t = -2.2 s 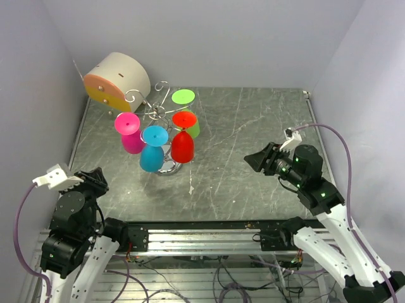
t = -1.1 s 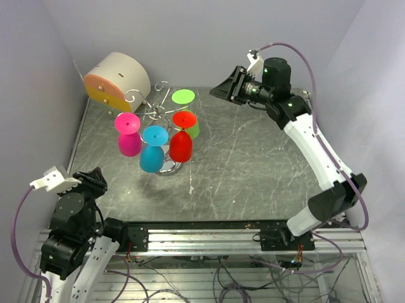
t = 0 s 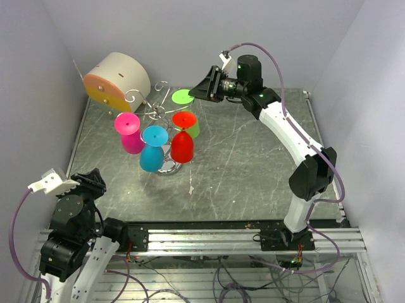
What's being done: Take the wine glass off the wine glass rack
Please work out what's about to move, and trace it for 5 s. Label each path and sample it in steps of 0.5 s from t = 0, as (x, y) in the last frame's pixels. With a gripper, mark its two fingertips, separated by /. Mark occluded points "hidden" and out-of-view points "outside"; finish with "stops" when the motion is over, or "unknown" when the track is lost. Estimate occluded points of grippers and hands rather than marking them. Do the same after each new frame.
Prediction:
green wine glass: (187, 117) (189, 107) (193, 107) (189, 108) (187, 104) (199, 97) (237, 96) (257, 129) (242, 110) (218, 92) (199, 121)
robot's left gripper: (89, 173)/(95, 169) (89, 173)/(95, 169) (89, 173)/(95, 169) (89, 173)/(95, 169) (89, 173)/(95, 170) (89, 173)/(95, 170) (100, 158)/(110, 154) (137, 144)/(145, 142) (146, 153)/(153, 150) (145, 157)/(152, 154) (144, 162)/(147, 157)
robot's right gripper: (189, 93)/(193, 95) (189, 90)/(190, 90) (194, 88)/(195, 89) (186, 94)/(187, 94) (182, 91)/(183, 92) (198, 77)/(198, 77) (233, 88)/(233, 88) (250, 140)/(251, 139) (234, 114)/(235, 114) (202, 114)/(203, 113) (182, 164)/(182, 163)

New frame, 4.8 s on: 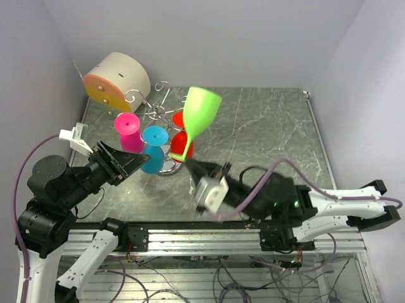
green wine glass: (197, 121) (204, 121) (197, 124) (185, 127) (181, 129) (173, 140) (161, 151) (161, 157) (167, 157) (168, 151) (170, 148)
robot's left gripper: (144, 160)/(149, 156) (142, 171)/(142, 165) (155, 165)/(157, 156) (160, 161)/(161, 152) (162, 158)/(162, 156) (156, 159)/(156, 159) (136, 168)/(136, 168) (134, 172)/(134, 172) (136, 167)/(136, 167) (137, 160)/(137, 160) (138, 157)/(138, 157)
robot's right gripper: (184, 158)/(185, 156) (186, 159)/(187, 158) (179, 162)/(180, 161) (167, 166)/(168, 165) (162, 167)/(163, 166) (192, 160)/(199, 151) (246, 142)/(247, 141) (222, 92)/(223, 92) (209, 128)/(213, 120) (194, 135)/(197, 129) (185, 139)/(186, 138)

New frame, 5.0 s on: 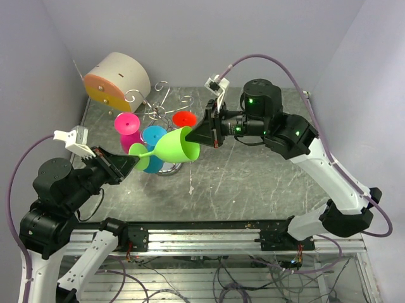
green wine glass: (170, 148) (193, 105) (244, 64) (258, 105) (265, 129) (265, 133) stops
robot's left gripper: (138, 157)/(138, 157) (128, 160)/(135, 158) (102, 166)/(109, 164) (94, 170)/(101, 167) (104, 169)/(111, 167) (103, 169)/(110, 166) (102, 169)/(108, 166) (99, 171)/(106, 168) stops
robot's right gripper: (185, 138)/(186, 137) (216, 98)/(217, 98) (263, 67)/(264, 67) (280, 111)/(281, 111) (277, 128)/(278, 128) (277, 125)/(281, 126) (241, 102)/(244, 104) (192, 116)/(194, 118) (193, 113)/(197, 116) (191, 115)/(194, 117) (190, 116)/(192, 118)

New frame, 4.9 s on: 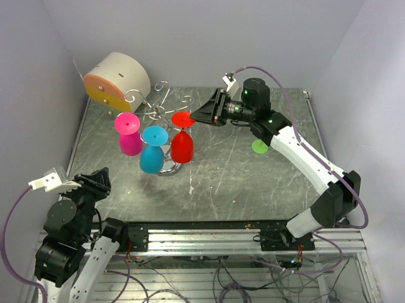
red wine glass: (182, 140) (184, 139) (184, 133) (185, 133) (180, 135) (178, 131) (202, 118) (244, 101) (245, 75) (196, 103) (181, 117)
robot's left gripper: (99, 171)/(105, 168) (99, 171)/(105, 168) (99, 171)/(105, 168) (98, 171)/(105, 168) (98, 171)/(105, 168) (98, 171)/(105, 168) (98, 171)/(105, 168) (117, 148)/(125, 145) (153, 138)/(157, 134) (150, 150)/(152, 144) (147, 162)/(146, 155)
robot's right gripper: (190, 116)/(193, 118) (188, 116)/(190, 117) (187, 115)/(187, 115) (190, 116)/(190, 117) (183, 120)/(183, 121) (179, 113)/(180, 114) (206, 103)/(207, 103) (237, 106)/(238, 106) (236, 89)/(237, 89) (185, 134)/(186, 133) (171, 159)/(171, 157)

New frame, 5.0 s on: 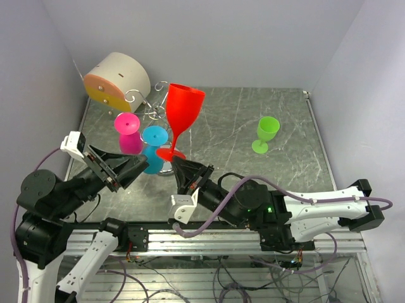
red wine glass: (181, 118) (172, 128) (166, 134) (162, 145) (158, 157) (159, 159) (161, 159) (170, 142) (219, 75) (275, 78) (289, 118)
robot's left gripper: (147, 163)/(146, 156) (152, 169)/(151, 161) (154, 165)/(154, 165) (148, 169)/(148, 169) (135, 178)/(135, 178) (130, 177)/(130, 177) (130, 174)/(130, 174) (125, 173)/(131, 171) (115, 169)/(122, 167) (109, 170)/(117, 166) (110, 172)/(118, 168)
robot's right gripper: (171, 158)/(171, 157) (163, 168)/(164, 167) (160, 172)/(160, 171) (197, 160)/(203, 152) (226, 115)/(227, 114) (189, 129)/(194, 123) (180, 150)/(183, 144) (187, 135)/(187, 135) (248, 69)/(250, 69) (287, 72)/(288, 72) (303, 117)/(303, 117)

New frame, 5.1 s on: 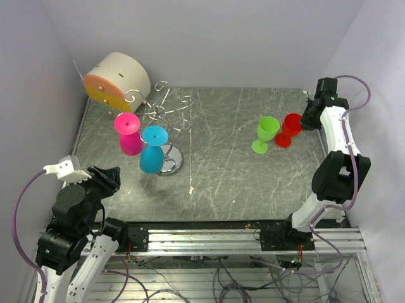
robot's right gripper: (303, 128)/(304, 128) (299, 130)/(302, 131) (296, 113)/(301, 116) (201, 132)/(205, 134) (176, 139)/(180, 142) (169, 140)/(171, 143) (166, 142)/(168, 144) (164, 138)/(167, 141) (162, 138)/(163, 139) (162, 136)/(162, 136) (157, 139)/(157, 140)

